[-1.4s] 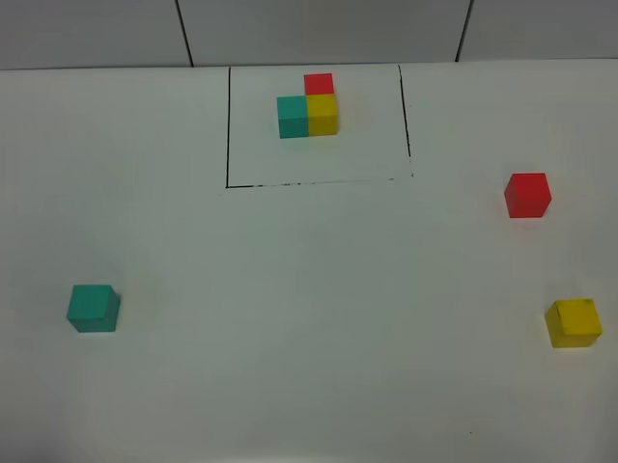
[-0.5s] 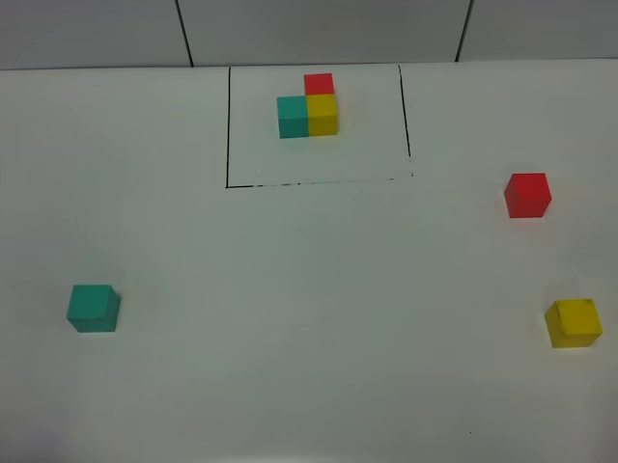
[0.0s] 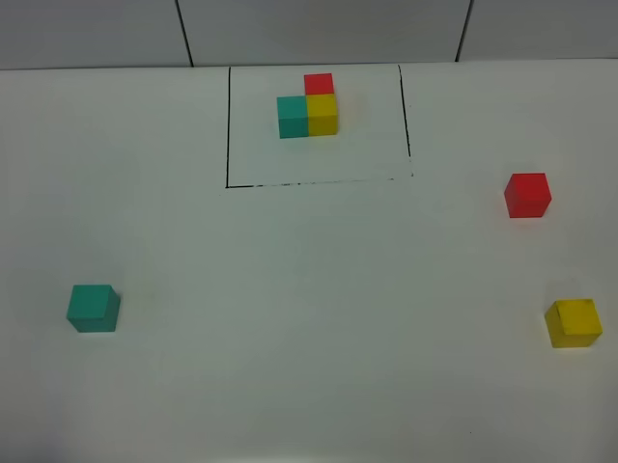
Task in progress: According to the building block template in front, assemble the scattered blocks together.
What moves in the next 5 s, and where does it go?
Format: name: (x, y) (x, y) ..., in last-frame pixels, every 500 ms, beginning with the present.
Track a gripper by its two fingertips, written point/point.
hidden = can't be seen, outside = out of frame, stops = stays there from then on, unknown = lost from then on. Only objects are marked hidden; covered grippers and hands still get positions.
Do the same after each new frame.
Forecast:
teal cube: (94, 309) (94, 309) (94, 309) (94, 309) (94, 309) (94, 309) (94, 309) (94, 309) (94, 309) (96, 305) (107, 286)
left gripper: outside outside outside (86, 287)/(6, 285) (88, 285)/(6, 285) (92, 279)/(8, 280) (103, 282)/(20, 283) (116, 304)/(37, 305) (126, 313)/(54, 315) (116, 312)/(68, 309) (125, 292)/(80, 286)

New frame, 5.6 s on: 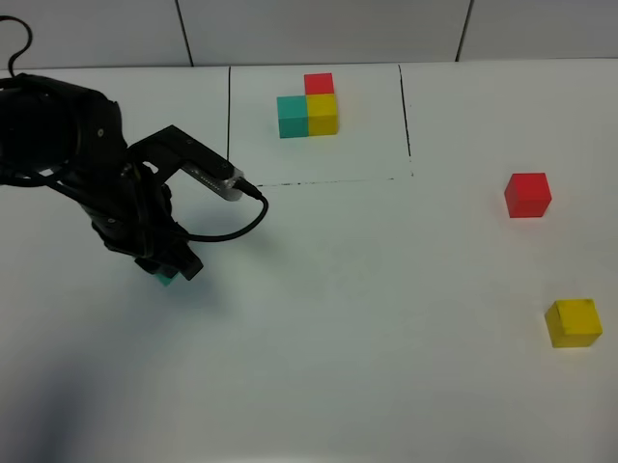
teal cube: (166, 262) (220, 250) (274, 241) (300, 258) (313, 258) (323, 254) stops
left gripper: (182, 255)/(152, 271) (229, 240)/(212, 263) (272, 228)/(281, 261) (298, 243)/(302, 277) (312, 245)/(315, 281) (322, 242)/(327, 278) (324, 241)/(327, 277) (323, 245)/(323, 283) (323, 245)/(323, 283) (323, 229)/(324, 286) (318, 198)/(311, 246)

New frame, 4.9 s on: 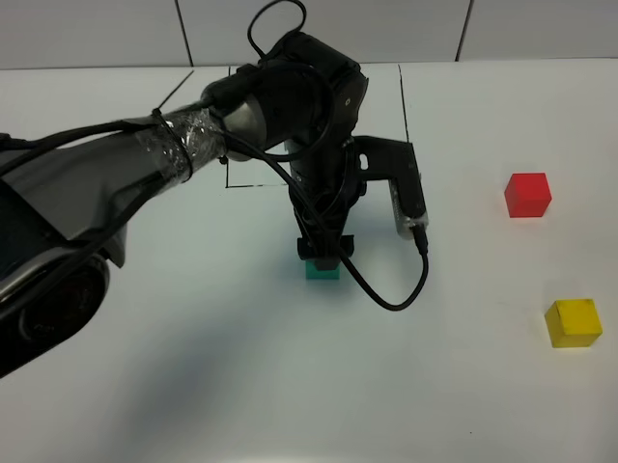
left gripper: (325, 212)/(327, 267) (294, 152)/(260, 180) (161, 140)/(119, 155) (40, 171)/(23, 178) outside outside outside outside outside outside outside

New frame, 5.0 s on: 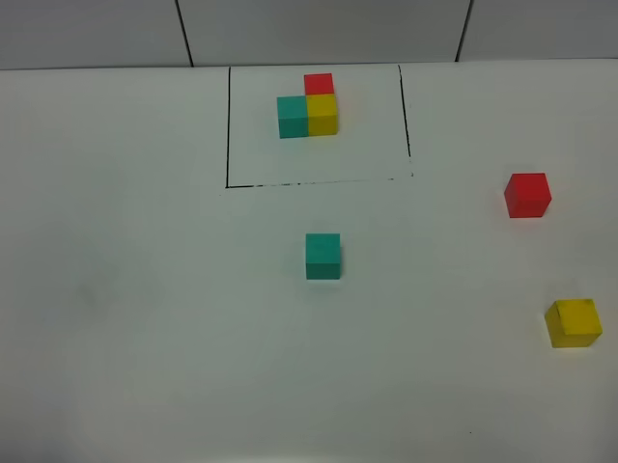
yellow cube: (574, 323) (574, 323) (574, 323) (574, 323) (574, 323) (574, 323) (574, 323) (574, 323) (575, 323) (499, 265) (437, 250)
right gripper: outside outside outside outside outside (575, 329)/(616, 329) (551, 321)/(616, 321) (552, 329)/(610, 328) (554, 337)/(603, 334) (493, 285)/(515, 260) (440, 272)/(441, 241)

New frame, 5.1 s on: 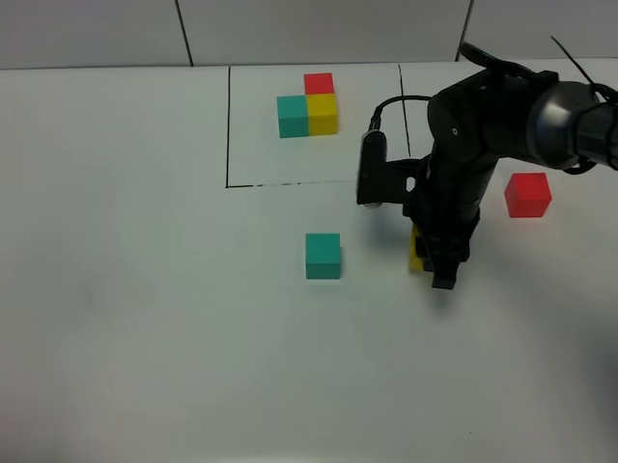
yellow cube: (428, 250) (393, 254) (378, 255) (369, 255) (361, 256) stops
right gripper: (433, 272)/(431, 240) (400, 276)/(396, 242) (384, 278)/(380, 243) (376, 277)/(372, 243) (368, 280)/(365, 245) (368, 280)/(364, 245) (368, 280)/(364, 245) (362, 294)/(360, 233) (389, 246)/(403, 199) (434, 218)/(475, 185) (481, 192)/(549, 174)

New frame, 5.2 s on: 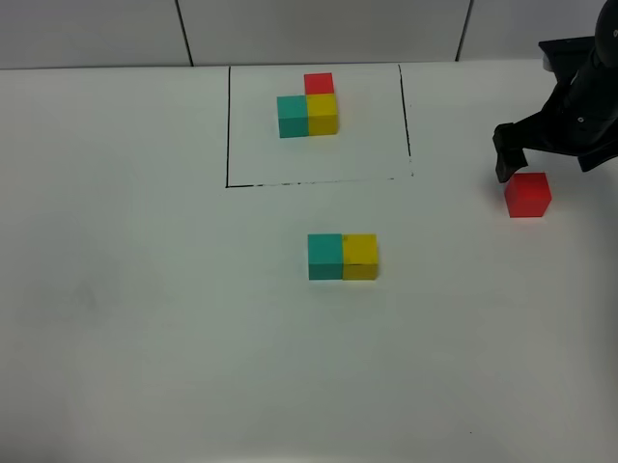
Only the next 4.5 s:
red cube: (527, 195) (527, 195) (502, 193) (438, 187) (401, 195) (379, 211) (358, 225) stops
right gripper: (503, 179)/(584, 169) (502, 193)/(571, 184) (477, 198)/(534, 191) (415, 190)/(463, 184) (379, 197)/(423, 192) (357, 213)/(400, 209) (337, 228)/(379, 224) stops

